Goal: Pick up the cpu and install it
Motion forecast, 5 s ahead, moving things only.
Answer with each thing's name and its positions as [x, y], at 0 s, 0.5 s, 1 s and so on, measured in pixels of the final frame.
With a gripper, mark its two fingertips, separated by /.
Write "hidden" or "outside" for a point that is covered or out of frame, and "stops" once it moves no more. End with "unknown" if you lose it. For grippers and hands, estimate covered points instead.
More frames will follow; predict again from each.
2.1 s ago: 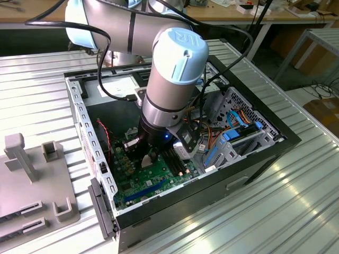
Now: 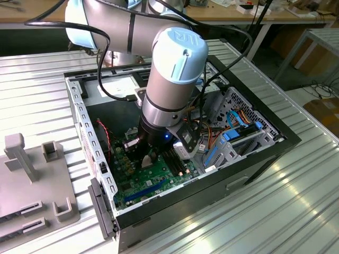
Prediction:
gripper: [152, 160]/[139, 164] [153, 159]/[139, 164] [154, 159]/[138, 164] [154, 159]/[138, 164] [154, 157]/[138, 162] [155, 154]/[139, 159] [148, 157]/[146, 158] stops

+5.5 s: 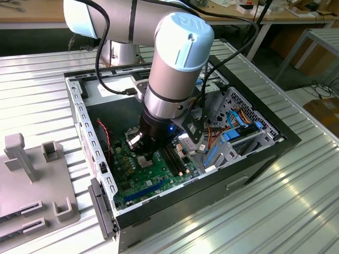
gripper: [148, 157]/[148, 157] [148, 157]/[148, 157] [149, 156]/[149, 156] [151, 152]/[150, 152] [152, 150]/[151, 151] [153, 150]/[152, 151] [153, 151]/[153, 151] [154, 151]/[153, 151] [158, 149]/[158, 149] [158, 144]/[158, 144] [157, 141]/[157, 141]

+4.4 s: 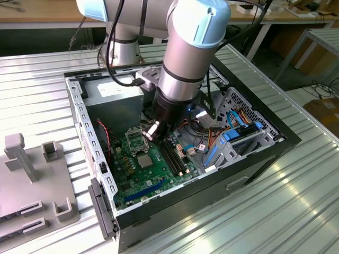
gripper: [159, 145]/[159, 145] [158, 141]/[157, 142] [157, 139]/[157, 139] [157, 139]/[157, 139] [157, 139]/[157, 139] [157, 140]/[157, 140] [156, 139]/[156, 139] [155, 136]/[155, 136] stops

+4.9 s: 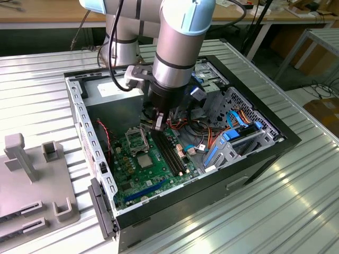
gripper: [156, 135]/[156, 135] [155, 133]/[155, 133] [155, 132]/[155, 132] [154, 131]/[154, 131] [153, 130]/[153, 130] [153, 129]/[153, 129] stops

